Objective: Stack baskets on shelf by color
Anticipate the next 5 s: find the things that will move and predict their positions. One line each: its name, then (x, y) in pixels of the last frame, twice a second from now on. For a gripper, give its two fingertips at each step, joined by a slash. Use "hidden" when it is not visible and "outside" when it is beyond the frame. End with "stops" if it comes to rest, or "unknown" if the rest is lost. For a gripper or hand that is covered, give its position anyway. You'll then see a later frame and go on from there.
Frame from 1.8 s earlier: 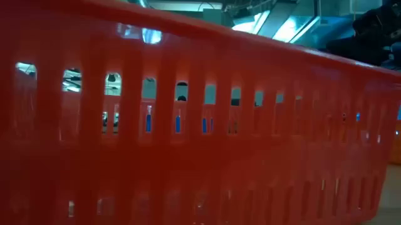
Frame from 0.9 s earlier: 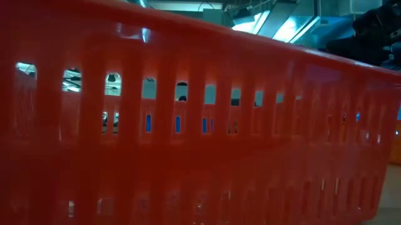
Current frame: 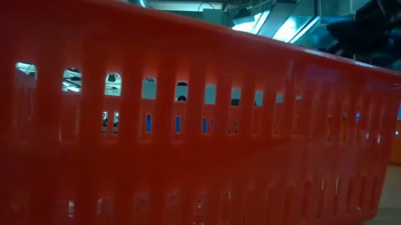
small blue basket: (172, 125) (172, 125) (172, 125) (172, 125) (172, 125) (172, 125) (172, 125) (172, 125) (167, 125) (160, 125) (160, 125)
left gripper: outside outside outside outside outside outside outside outside (84, 105)/(95, 97) (122, 114)/(135, 108) (156, 102)/(169, 96)
right gripper: (327, 50)/(328, 26) (331, 32)/(321, 15) outside outside (266, 47)/(285, 50) (258, 84)/(279, 85) (247, 107)/(269, 109) (242, 110)/(259, 112) (242, 100)/(249, 102) (226, 67)/(233, 68) (217, 36)/(224, 37)

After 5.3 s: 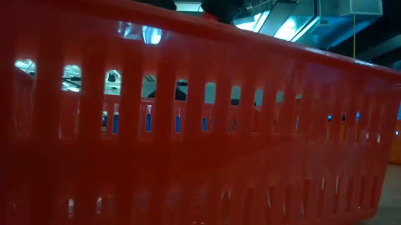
small red basket: (213, 36) (211, 32) (209, 30) (207, 27) (202, 25) (193, 22) (162, 27) hidden (97, 88) (92, 105) (88, 119)
left gripper: (172, 100)/(187, 96) (179, 99)/(191, 89) (179, 96)/(191, 86) (179, 91)/(191, 82) (178, 74)/(188, 67) (175, 41)/(182, 38) (149, 41)/(156, 38) (119, 58)/(125, 55) (93, 80)/(99, 77) (82, 99)/(90, 97) (78, 107)/(92, 107)
right gripper: (216, 29)/(222, 31) (217, 25)/(223, 26) (215, 23)/(222, 24) (213, 21)/(220, 22) (212, 20)/(218, 21) outside outside outside outside outside outside

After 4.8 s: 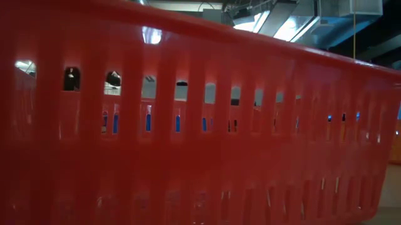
small blue basket: (160, 125) (160, 125) (160, 125) (160, 125) (160, 125) (160, 125) (160, 125) (157, 125) (157, 124) (162, 119) (172, 83)
left gripper: (78, 109)/(88, 109) (78, 104)/(99, 104) (78, 97)/(100, 97) outside outside outside outside outside outside outside outside
right gripper: outside outside outside outside (204, 7)/(212, 19) (183, 57)/(195, 67) (176, 102)/(197, 102) (181, 114)/(200, 114) (183, 116)/(192, 116) (184, 106)/(191, 106) (185, 71)/(191, 71)

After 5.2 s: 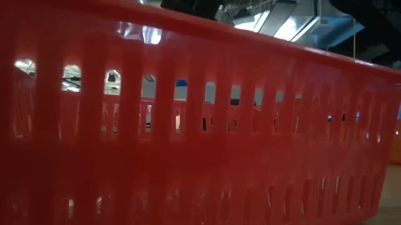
small blue basket: (177, 66) (175, 64) (173, 62) (172, 61) (172, 61) (172, 61) (164, 62) (148, 73) (140, 88) (138, 101) (136, 115)
left gripper: outside outside outside (145, 56)/(156, 50) (148, 56)/(155, 52) (149, 56)/(154, 53) (142, 57)/(146, 54) (128, 69)/(132, 66) (122, 82)/(129, 80) (122, 92)/(133, 91) (122, 102)/(136, 102)
right gripper: (185, 55)/(191, 55) (184, 53)/(190, 53) (182, 51)/(189, 51) (182, 50)/(188, 50) (181, 50)/(188, 50) (178, 48)/(192, 49) (175, 20)/(189, 23) outside outside outside outside

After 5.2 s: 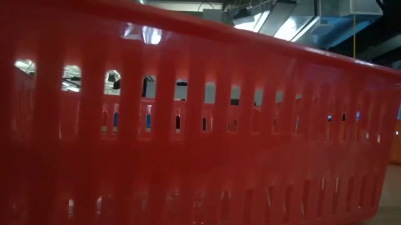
small orange basket: hidden hidden hidden hidden hidden hidden hidden (256, 109) (244, 79) (232, 48) hidden
left gripper: (122, 106)/(138, 106) outside outside outside outside outside outside outside outside (163, 41)/(172, 28) (170, 44)/(180, 32)
right gripper: outside outside (231, 29)/(249, 31) (244, 80)/(266, 82) (254, 114)/(275, 114) (252, 119)/(268, 119) (251, 113)/(259, 113) (257, 96)/(263, 96) (249, 67)/(255, 68) (242, 39)/(248, 40) (236, 37)/(242, 39)

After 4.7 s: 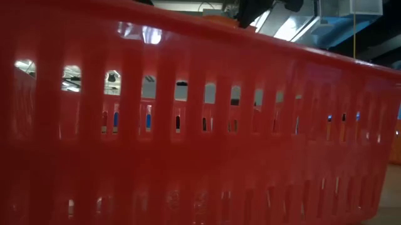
left gripper: (163, 41)/(172, 28) (175, 47)/(185, 34) (188, 50)/(197, 38) (192, 50)/(200, 40) (197, 50)/(203, 43) (197, 50)/(203, 45) (197, 50)/(202, 46) (195, 51)/(200, 47) (192, 53)/(197, 48) (189, 53)/(194, 49) (186, 53)/(191, 49)
right gripper: (239, 27)/(245, 29) (234, 44)/(241, 45) (232, 49)/(238, 50) (232, 49)/(238, 50) (232, 49)/(238, 50) (232, 49)/(238, 50) (232, 49)/(238, 50) (231, 49)/(238, 50) (231, 49)/(237, 50) (228, 49)/(234, 50) (224, 49)/(230, 50)

